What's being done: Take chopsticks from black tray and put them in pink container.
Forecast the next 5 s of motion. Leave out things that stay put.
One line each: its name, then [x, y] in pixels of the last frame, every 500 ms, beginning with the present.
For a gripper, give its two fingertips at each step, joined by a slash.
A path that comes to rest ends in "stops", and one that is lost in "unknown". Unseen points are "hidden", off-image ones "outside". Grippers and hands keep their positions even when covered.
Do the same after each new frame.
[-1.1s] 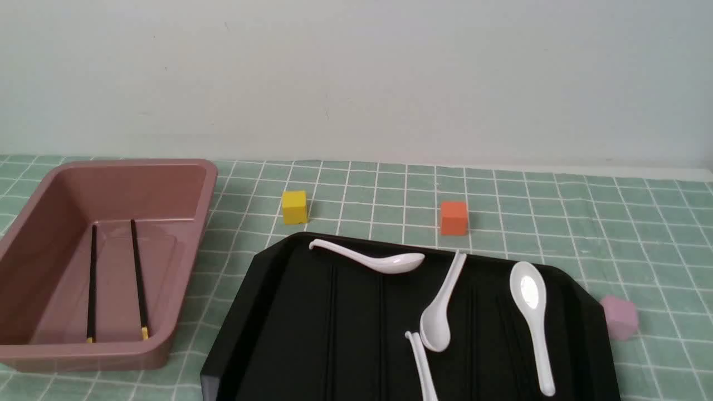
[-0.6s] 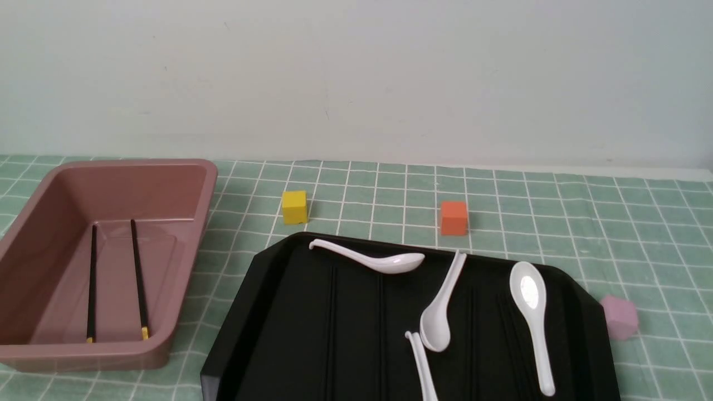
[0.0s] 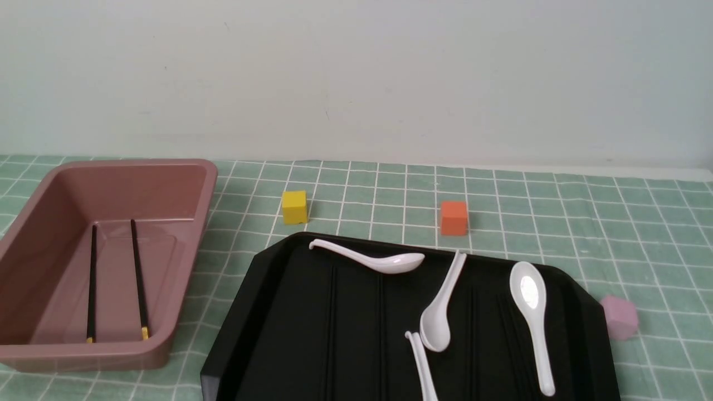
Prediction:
black chopstick with gold band: [329, 339] [329, 339] [329, 339] [329, 339] [329, 339] [329, 339] [329, 339] [253, 303] [112, 237] [89, 244] [107, 278]
black chopstick with gold band: [333, 339] [333, 339] [333, 339] [333, 339] [333, 339] [333, 339] [333, 339] [258, 303] [117, 236] [93, 243] [113, 277]
robot's left gripper: outside outside [44, 386]/[43, 381] outside [300, 383]/[305, 381] [305, 382]/[340, 376] [311, 396]/[335, 391] [302, 378]/[314, 376] [86, 249]/[98, 243] [103, 281]/[120, 272] [78, 288]/[78, 288]

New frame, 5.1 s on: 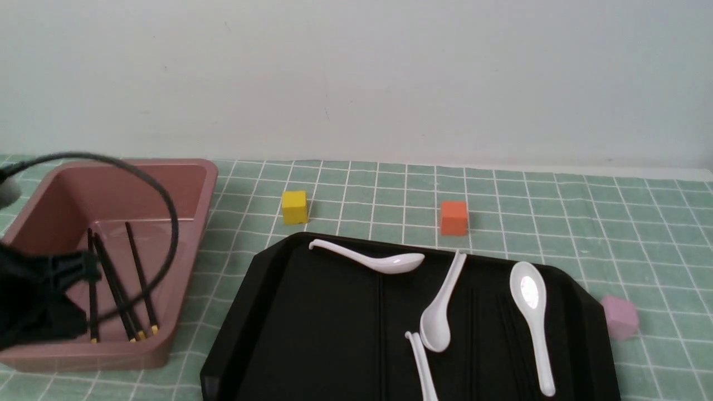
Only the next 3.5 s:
robot's left gripper: [74, 328]/[74, 328] [46, 362]/[46, 362] outside outside outside outside stops

